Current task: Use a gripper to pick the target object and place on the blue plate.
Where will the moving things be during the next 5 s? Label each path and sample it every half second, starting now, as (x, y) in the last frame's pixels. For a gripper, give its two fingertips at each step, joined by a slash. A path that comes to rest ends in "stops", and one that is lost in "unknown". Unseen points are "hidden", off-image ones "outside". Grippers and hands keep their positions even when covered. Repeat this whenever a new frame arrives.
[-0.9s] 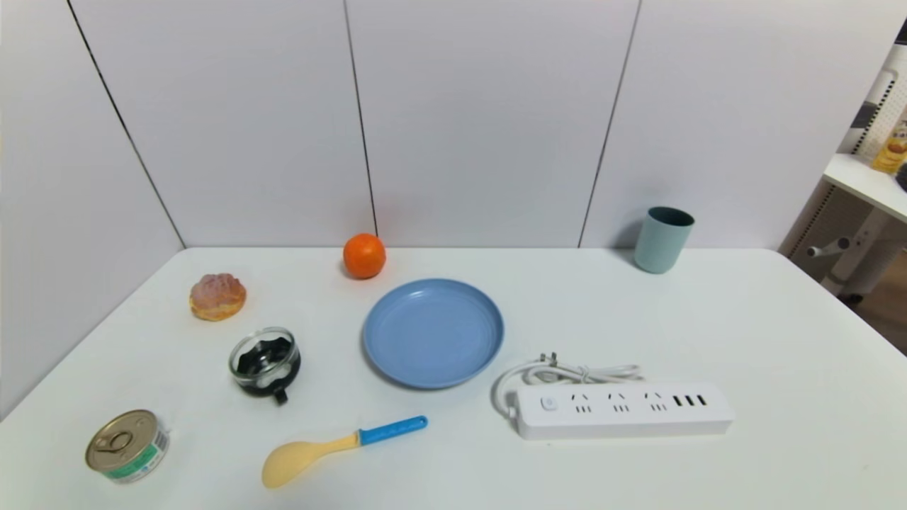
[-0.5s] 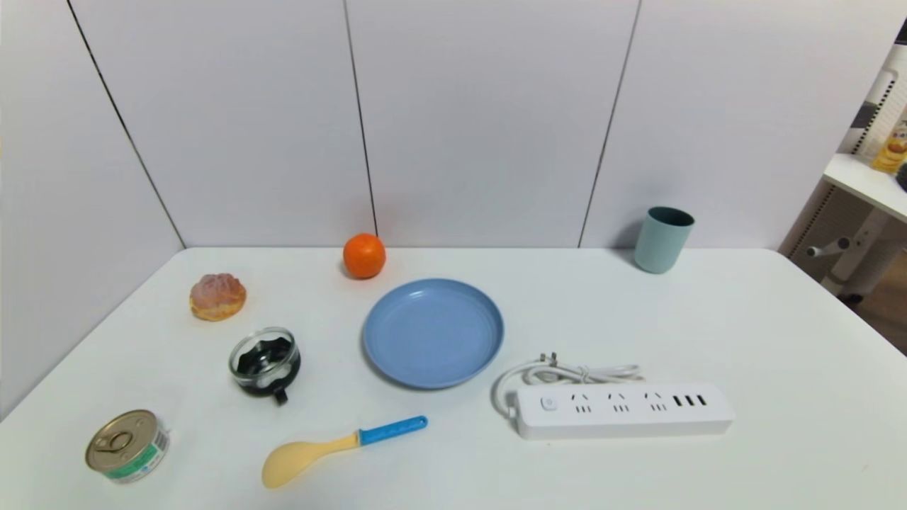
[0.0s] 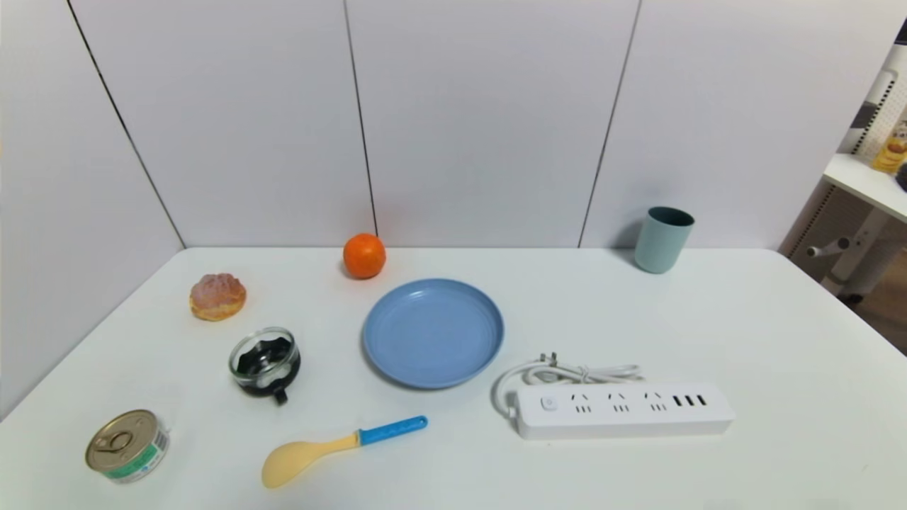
robot's right gripper: outside outside (843, 197)/(876, 153) (730, 358)/(710, 245) (663, 438)/(632, 328) (636, 445)/(609, 349) (624, 449)/(598, 361) (619, 448)/(596, 365) (613, 443)/(590, 363) (610, 435)/(593, 374) (610, 430)/(598, 386)

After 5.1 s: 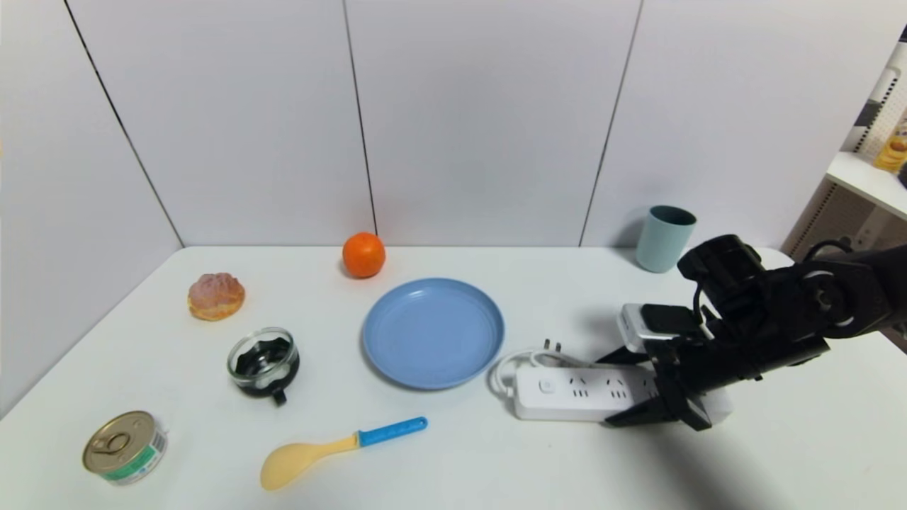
white power strip: (612, 391) (550, 345) (489, 299) (457, 302) (442, 307) (444, 314) stops
robot's right gripper: (609, 421)/(597, 378) (586, 353)/(582, 312) (483, 322)/(483, 279) (447, 327)/(449, 291) (431, 319)/(435, 282) (421, 322)/(429, 270) (460, 199)/(490, 147) (744, 214)/(778, 158) (897, 442)/outside outside outside

